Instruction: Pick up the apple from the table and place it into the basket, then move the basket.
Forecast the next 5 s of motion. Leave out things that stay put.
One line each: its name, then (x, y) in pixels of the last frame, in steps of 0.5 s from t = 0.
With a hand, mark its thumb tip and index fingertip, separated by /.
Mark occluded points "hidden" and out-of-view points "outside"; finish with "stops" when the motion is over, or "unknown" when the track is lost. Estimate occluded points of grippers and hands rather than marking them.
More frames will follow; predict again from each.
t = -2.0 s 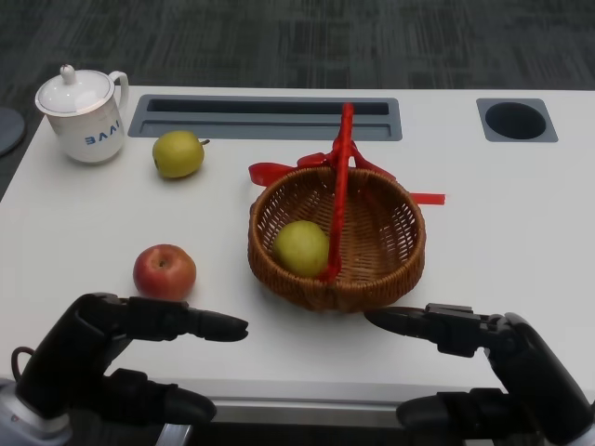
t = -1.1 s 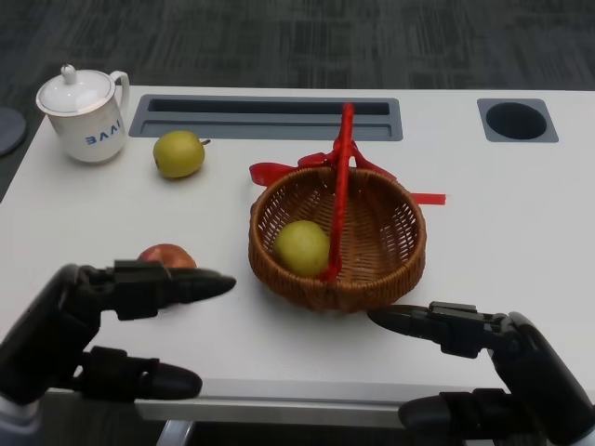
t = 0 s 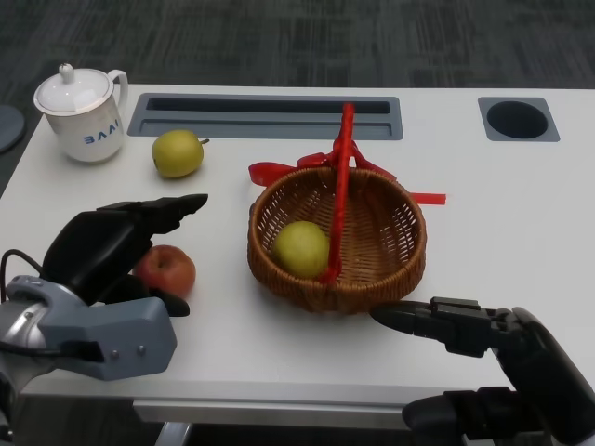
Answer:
red apple: (165, 273) (165, 273) (168, 275) (177, 278) (199, 253) (231, 207) (263, 177) (295, 205) (313, 219) (373, 253) (362, 253)
left robot hand: (189, 310)/(207, 197) (171, 317)/(204, 220) (172, 319)/(200, 230) (185, 318)/(212, 241) (209, 294)/(238, 217) (240, 255)/(274, 168) (271, 230)/(310, 138) (299, 257)/(339, 173) (299, 265)/(338, 170) (285, 276)/(335, 135) (271, 262)/(319, 120)
right robot hand: (403, 415)/(370, 312) (407, 421)/(372, 316) (418, 429)/(381, 323) (426, 441)/(388, 338) (425, 444)/(387, 344) (418, 444)/(379, 344) (411, 444)/(372, 344) (409, 444)/(371, 345) (409, 444)/(371, 343) (419, 443)/(382, 334) (444, 419)/(404, 310)

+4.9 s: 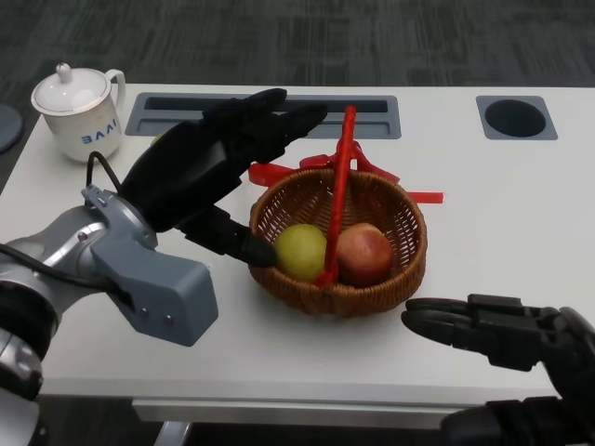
red apple: (363, 254) (361, 250) (364, 251) (364, 249) (358, 250) (351, 252) (351, 250) (353, 245) (354, 238) (344, 237) (328, 253)
wicker basket with red handle: (338, 233) (337, 233) (338, 234) (338, 232) (334, 233) (328, 233) (328, 233) (329, 231) (329, 225) (317, 224) (295, 239)
green pear: (301, 253) (300, 250) (303, 251) (303, 249) (297, 249) (290, 249) (290, 249) (293, 247) (296, 237) (287, 232) (264, 251)
left robot hand: (275, 258)/(326, 110) (254, 276)/(291, 162) (209, 284)/(240, 209) (186, 286)/(213, 216) (191, 290)/(218, 223) (194, 295)/(221, 230) (198, 298)/(224, 235) (199, 298)/(224, 235) (199, 295)/(223, 233) (199, 290)/(221, 228) (201, 286)/(222, 225)
right robot hand: (441, 429)/(402, 319) (459, 380)/(416, 277) (439, 312)/(395, 227) (411, 277)/(369, 204) (385, 292)/(345, 230) (369, 305)/(328, 250) (368, 307)/(331, 252) (369, 307)/(341, 253) (371, 308)/(343, 255) (369, 310)/(335, 266) (366, 316)/(323, 282)

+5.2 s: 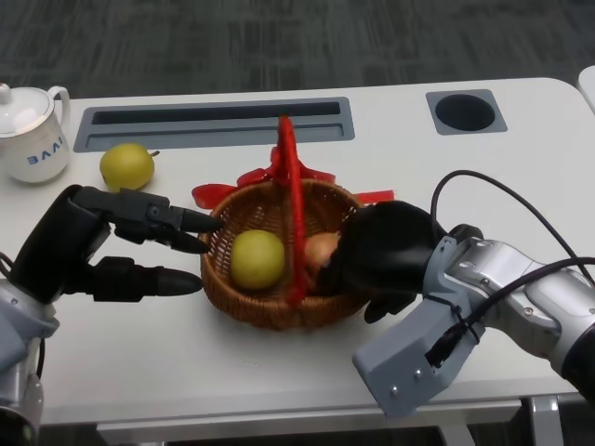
red apple: (325, 262) (331, 269) (351, 256) (381, 230) hidden hidden hidden hidden hidden hidden hidden
wicker basket with red handle: (287, 244) (318, 233) (338, 219) (392, 184) (470, 146) (498, 126) (516, 112) (492, 124) (472, 136) (468, 146) (465, 157)
green pear: (257, 259) (283, 241) (300, 233) (356, 200) (436, 161) (466, 139) (491, 121) hidden hidden hidden hidden
left robot hand: (202, 284)/(223, 224) (196, 279)/(217, 218) (195, 279)/(216, 218) (195, 279)/(216, 219) (195, 288)/(216, 228) (194, 322)/(216, 264) (194, 352)/(218, 294) (205, 364)/(229, 308) (213, 374)/(237, 318) (214, 370)/(238, 315) (216, 367)/(239, 312)
right robot hand: (365, 319)/(318, 286) (363, 334)/(326, 295) (379, 317)/(344, 276) (416, 267)/(384, 215) (475, 220)/(451, 165) (503, 190)/(477, 136) (520, 167)/(493, 114) (495, 173)/(469, 120) (470, 180)/(446, 123) (447, 190)/(429, 122) (424, 200)/(412, 120)

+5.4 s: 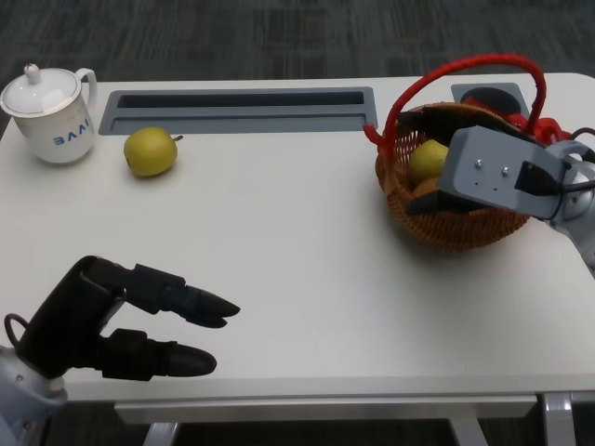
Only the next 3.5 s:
red apple: (436, 202) (438, 206) (440, 211) (441, 213) stops
wicker basket with red handle: (462, 165) (451, 169) (440, 172) (436, 174) stops
green pear: (433, 164) (427, 168) (420, 171) stops
left robot hand: (217, 364)/(240, 309) (212, 354)/(236, 298) (207, 343)/(231, 286) (206, 340)/(231, 276) (207, 341)/(234, 268) (207, 342)/(236, 261) stops
right robot hand: (405, 208)/(398, 119) (422, 248)/(406, 150) (439, 288)/(414, 180) (426, 315)/(396, 207) (393, 332)/(360, 230) (367, 346)/(332, 249) stops

